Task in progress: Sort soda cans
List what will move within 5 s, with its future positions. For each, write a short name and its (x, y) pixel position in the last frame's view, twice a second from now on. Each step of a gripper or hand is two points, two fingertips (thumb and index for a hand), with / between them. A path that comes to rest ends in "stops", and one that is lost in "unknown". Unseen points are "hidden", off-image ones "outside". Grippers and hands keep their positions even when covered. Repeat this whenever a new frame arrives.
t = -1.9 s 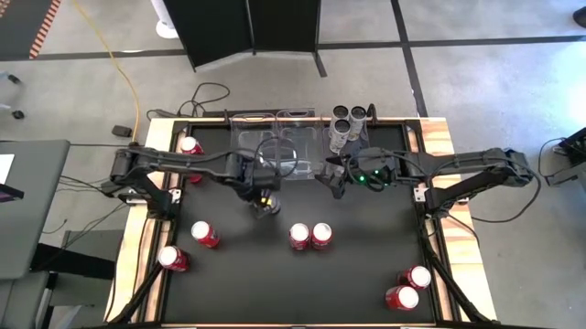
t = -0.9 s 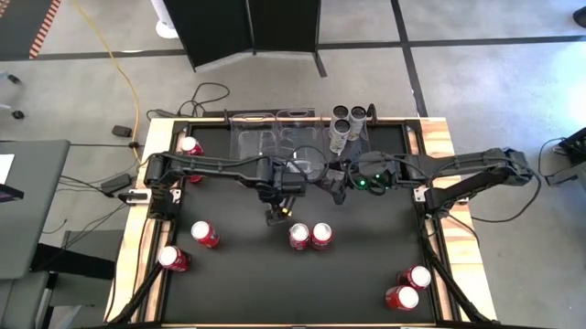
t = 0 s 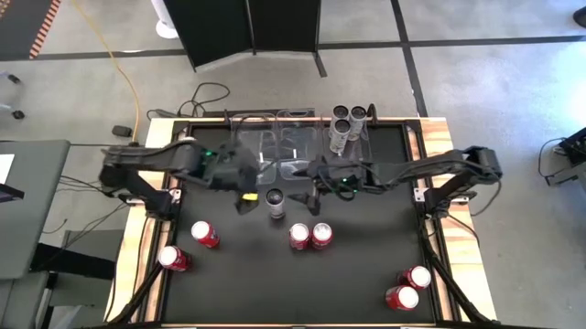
slim silver can: (276, 203) (276, 203) (276, 203) (289, 192) (324, 166) (359, 139) stops
robot's left gripper: (248, 166)/(258, 188) (233, 185)/(245, 206) (230, 192)/(241, 212) (226, 187)/(238, 208) (226, 187)/(238, 207) (225, 187)/(239, 206) (227, 183)/(243, 200) (227, 185)/(242, 201) (228, 181)/(243, 198) (247, 183)/(259, 203) (275, 191)/(280, 215)
robot's right gripper: (288, 197)/(293, 176) (274, 204)/(276, 181) (270, 210)/(271, 187) (272, 203)/(274, 190) (311, 167)/(315, 154) (353, 138)/(360, 127) (354, 136)/(363, 128) (351, 130)/(359, 123) (350, 132)/(361, 122) (350, 128)/(362, 120) (364, 123)/(375, 118)

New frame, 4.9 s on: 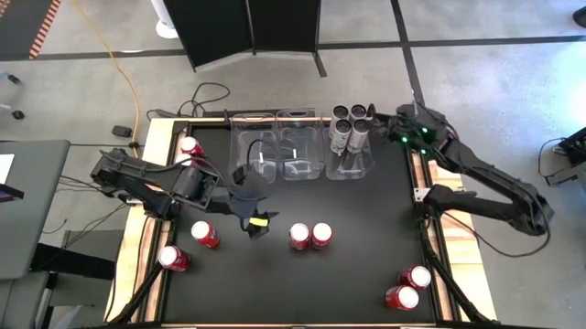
red soda can: (299, 237) (299, 237) (299, 237) (300, 237) (300, 213) (299, 189) (295, 159) (290, 124) stops
hand on the left: outside outside outside outside outside outside outside (267, 326)/(252, 314) (270, 322)/(253, 305) (273, 318)/(255, 295) (264, 319)/(245, 294)
robot's left gripper: (272, 189)/(279, 212) (292, 214)/(293, 237) (302, 215)/(301, 238) (301, 223)/(299, 248) (304, 220)/(304, 237) (294, 187)/(296, 205) (288, 126)/(295, 140) (287, 110)/(293, 123) (292, 120)/(296, 134) (290, 109)/(297, 127) (287, 104)/(295, 123)
robot's right gripper: (363, 120)/(375, 114) (359, 147)/(364, 141) (357, 162)/(361, 155) (357, 164)/(362, 157) (357, 161)/(363, 153) (357, 160)/(363, 152) (357, 156)/(364, 148) (352, 148)/(361, 144) (345, 148)/(355, 144) stops

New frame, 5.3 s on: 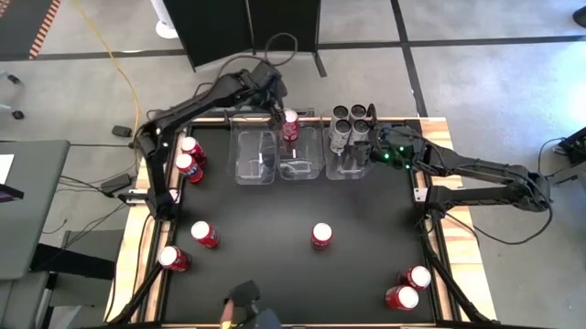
red soda can: (193, 151) (193, 151) (193, 151) (193, 151) (193, 151) (193, 151) (193, 151) (195, 149) (198, 146) (203, 142) (210, 141)
robot's left gripper: (274, 95)/(285, 115) (236, 111)/(248, 129) (204, 115)/(222, 129) (185, 136)/(205, 146) (185, 138)/(207, 142) (165, 144)/(190, 143) (178, 147)/(200, 141) (186, 147)/(206, 139) (188, 141)/(204, 137) (195, 141)/(212, 140) (199, 125)/(217, 129)
robot's right gripper: (344, 146)/(354, 143) (344, 146)/(354, 143) (344, 146)/(354, 141) (337, 154)/(347, 149) (330, 156)/(338, 150) (329, 160)/(336, 153) (329, 159)/(336, 151) (329, 162)/(336, 153) (328, 162)/(336, 154) (327, 170)/(333, 162) (326, 172)/(332, 165)

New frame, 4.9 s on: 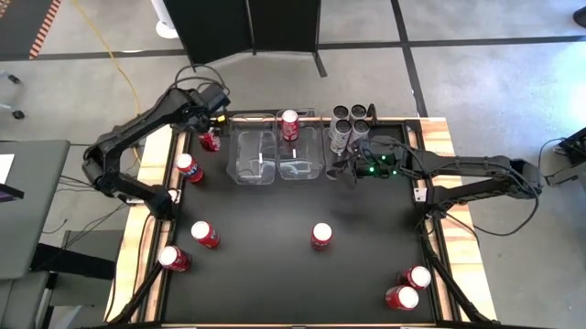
red soda can: (208, 138) (220, 152) (236, 175) (261, 207) (290, 213) (292, 211) (295, 209) (297, 207) (296, 206) (296, 204) (297, 194)
robot's left gripper: (199, 127)/(217, 130) (213, 136)/(229, 146) (234, 162)/(248, 174) (257, 190)/(268, 205) (293, 197)/(299, 214) (296, 193)/(302, 212) (293, 185)/(302, 208) (272, 153)/(285, 177) (260, 158)/(274, 181) (257, 155)/(270, 179) (247, 151)/(261, 174)
robot's right gripper: (326, 173)/(332, 165) (323, 167)/(328, 160) (323, 167)/(322, 154) (322, 193)/(321, 181) (322, 201)/(325, 188) (324, 205)/(327, 189) (321, 200)/(326, 181) (303, 213)/(307, 191) (293, 212)/(298, 190) (293, 206)/(297, 191) (295, 200)/(299, 185)

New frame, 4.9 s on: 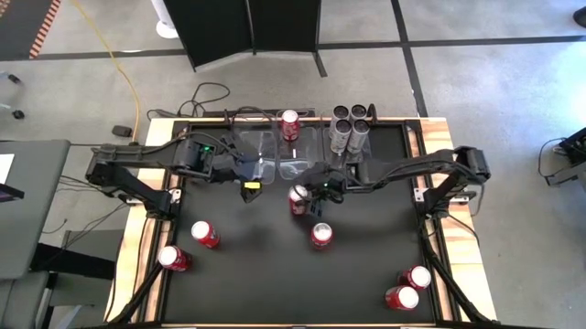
red soda can: (298, 200) (295, 167) (309, 121) (306, 127) stops
robot's left gripper: (250, 154)/(263, 177) (234, 143)/(250, 165) (226, 138)/(243, 160) (213, 138)/(231, 160) (212, 134)/(231, 156) (214, 135)/(233, 156) (261, 142)/(270, 169) (288, 152)/(294, 178) (306, 169)/(308, 194) stops
robot's right gripper: (295, 203)/(299, 189) (293, 169)/(298, 154) (302, 121)/(311, 111) (299, 125)/(308, 116) (298, 124)/(309, 113) (300, 126)/(314, 115) (328, 158)/(341, 143) (367, 215)/(382, 199) (400, 260)/(419, 242) (413, 277)/(431, 259) (408, 282)/(427, 265)

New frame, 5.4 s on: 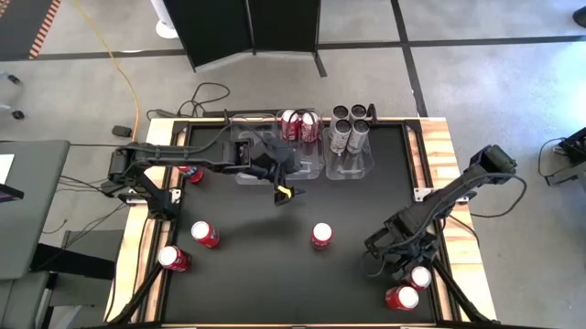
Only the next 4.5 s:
red soda can: (414, 277) (418, 277) (412, 272) (393, 244) (380, 230) (372, 222) (367, 218) (372, 221) hidden hidden
robot's right gripper: (410, 285)/(429, 270) (415, 286)/(431, 273) (406, 279)/(422, 268) (389, 246)/(404, 238) (373, 224)/(388, 218) (363, 219)/(379, 213) (358, 217)/(372, 205) (361, 221)/(378, 207) (364, 225)/(385, 216) (362, 223)/(382, 216)

